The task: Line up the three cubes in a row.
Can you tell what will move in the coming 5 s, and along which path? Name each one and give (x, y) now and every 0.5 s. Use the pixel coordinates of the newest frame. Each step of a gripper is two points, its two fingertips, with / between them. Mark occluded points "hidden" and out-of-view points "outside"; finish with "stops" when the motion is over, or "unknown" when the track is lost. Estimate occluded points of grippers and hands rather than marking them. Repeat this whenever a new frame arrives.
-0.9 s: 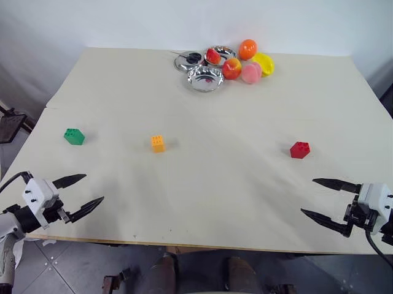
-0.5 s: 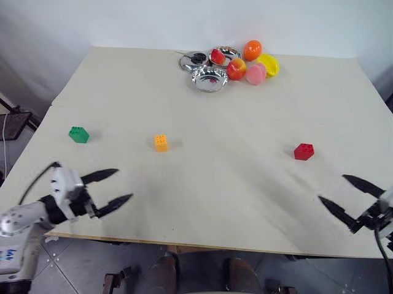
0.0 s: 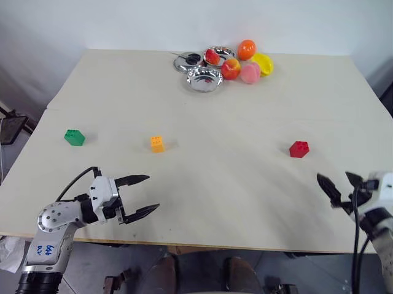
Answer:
red cube block: (299, 149) (301, 150) (299, 150) (267, 166) (263, 170) stops
left gripper: (150, 177)/(160, 205) (152, 178)/(161, 205) (151, 177)/(161, 204) (152, 177)/(162, 205) (150, 179)/(160, 207) (147, 178)/(158, 206) (103, 172)/(123, 191) (42, 194)/(49, 195) (40, 165)/(55, 163) (61, 126)/(86, 125) (66, 135)/(82, 134)
right gripper: (346, 171)/(317, 174) (327, 148)/(300, 146) (307, 146)/(291, 148) (267, 159)/(262, 172) (260, 163)/(259, 177) (264, 163)/(264, 183) (290, 148)/(286, 177) (298, 151)/(287, 179) (287, 156)/(278, 185) (273, 157)/(266, 189) (274, 160)/(266, 192)

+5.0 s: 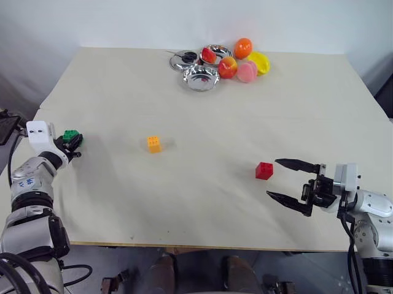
green cube block: (72, 138) (148, 164) (228, 167) (228, 168) (231, 167) (228, 166) (226, 166) (227, 166) stops
orange cube block: (154, 144) (161, 143) (155, 144) (160, 143) (160, 143) (156, 144) (154, 145) (155, 145) (156, 145) (165, 144) (176, 148)
left gripper: (66, 135)/(82, 134) (151, 156)/(157, 171) (233, 160)/(235, 175) (232, 162)/(234, 176) (236, 152)/(235, 175) (200, 130)/(201, 161) (98, 154)/(118, 173) (112, 161)/(135, 172) (142, 155)/(167, 158) (157, 145)/(174, 146) (177, 144)/(184, 154)
right gripper: (274, 160)/(266, 192) (301, 166)/(290, 197) (324, 179)/(310, 211) (320, 191)/(308, 224) (313, 193)/(303, 227) (299, 185)/(291, 219) (275, 171)/(270, 207) (274, 170)/(270, 206) (276, 173)/(270, 207) (275, 176)/(269, 210) (296, 185)/(287, 218)

